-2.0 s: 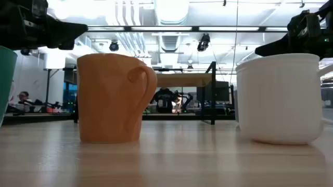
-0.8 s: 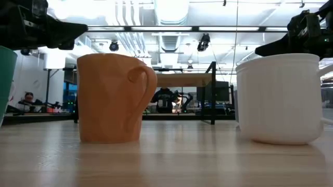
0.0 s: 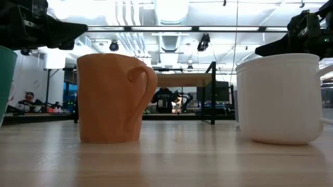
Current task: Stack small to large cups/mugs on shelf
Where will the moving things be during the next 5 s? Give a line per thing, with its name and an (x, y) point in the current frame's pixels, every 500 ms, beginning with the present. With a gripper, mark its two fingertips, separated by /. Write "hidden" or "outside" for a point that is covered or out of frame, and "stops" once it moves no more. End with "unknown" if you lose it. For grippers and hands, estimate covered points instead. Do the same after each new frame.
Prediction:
robot's left gripper: (87, 35)/(87, 35) (87, 35)/(87, 35) (87, 35)/(87, 35) (87, 35)/(87, 35) outside outside (100, 9)/(100, 9) (112, 19)/(112, 19) (113, 21)/(113, 21) (113, 22)/(113, 22) (111, 11)/(111, 11)
robot's right gripper: (255, 52)/(254, 53) (255, 52)/(254, 53) (255, 52)/(254, 53) (255, 52)/(254, 53) (256, 50)/(256, 51) (257, 45)/(256, 45) (249, 36)/(249, 36) (236, 27)/(236, 27) outside outside outside

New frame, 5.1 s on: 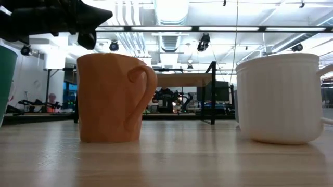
robot's left gripper: (111, 12)/(111, 12) (110, 12)/(110, 12) (111, 12)/(111, 12) (111, 12)/(111, 12) (111, 13)/(111, 13) (108, 8)/(108, 8) outside outside outside stops
robot's right gripper: outside outside outside outside outside outside outside outside/(38, 7) (40, 8)/(67, 34) (66, 31)/(85, 47) (81, 44)/(97, 56)

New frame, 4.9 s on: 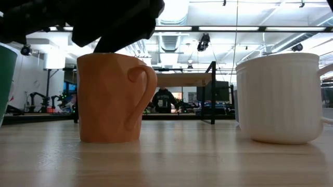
orange faceted mug: (113, 97) (113, 97) (118, 81) (124, 60) (129, 40) (142, 32) (156, 28) (149, 33) (138, 30) (136, 37) (134, 44)
robot's left gripper: outside outside outside outside outside outside outside (94, 5)/(94, 5) (92, 8)/(92, 8) stops
robot's right gripper: (81, 44)/(97, 56) (84, 57)/(97, 65) (88, 64)/(93, 67) (91, 63)/(92, 63) (118, 13)/(119, 14) outside (152, 11)/(152, 11) (146, 17)/(146, 17) (137, 13)/(137, 13) (133, 19)/(133, 19) (131, 31)/(131, 31)

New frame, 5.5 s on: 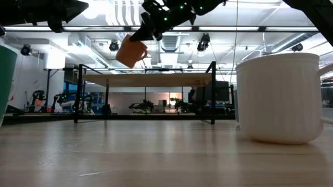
orange faceted mug: (131, 51) (131, 56) (132, 59) (133, 61) (134, 61) (134, 61) (133, 61) (130, 61) stops
robot's right gripper: (130, 38)/(130, 38) (131, 45)/(131, 45) (132, 47)/(132, 47) stops

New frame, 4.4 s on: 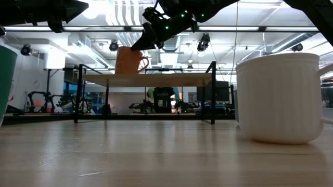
orange faceted mug: (130, 61) (127, 61) (127, 61) (127, 61) (127, 61) (127, 61) (127, 61) (127, 62) (125, 63) (123, 63) (121, 64)
robot's left gripper: (92, 9)/(92, 9) (92, 9)/(92, 9) (92, 9)/(92, 9) (100, 1)/(100, 1) (127, 38)/(127, 38) (145, 55)/(145, 55) (137, 58)/(137, 58) (134, 59)/(134, 59) (129, 59)/(129, 59) (126, 60)/(126, 60) (124, 62)/(124, 62)
robot's right gripper: (131, 48)/(133, 49) (131, 48)/(133, 49) (132, 39)/(135, 40) (157, 16)/(157, 17) (190, 9)/(190, 10) (205, 13)/(205, 14) (209, 14)/(209, 15) stops

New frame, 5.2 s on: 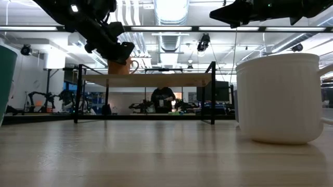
robot's left gripper: (124, 62)/(124, 62) (123, 62)/(123, 62) (126, 50)/(126, 50) (125, 21)/(125, 21) (116, 14)/(116, 14) (106, 10)/(106, 10) outside stops
robot's right gripper: (209, 15)/(209, 16) (209, 15)/(209, 16) (209, 18)/(209, 19) (216, 14)/(216, 17) outside outside outside outside outside outside outside/(285, 28)

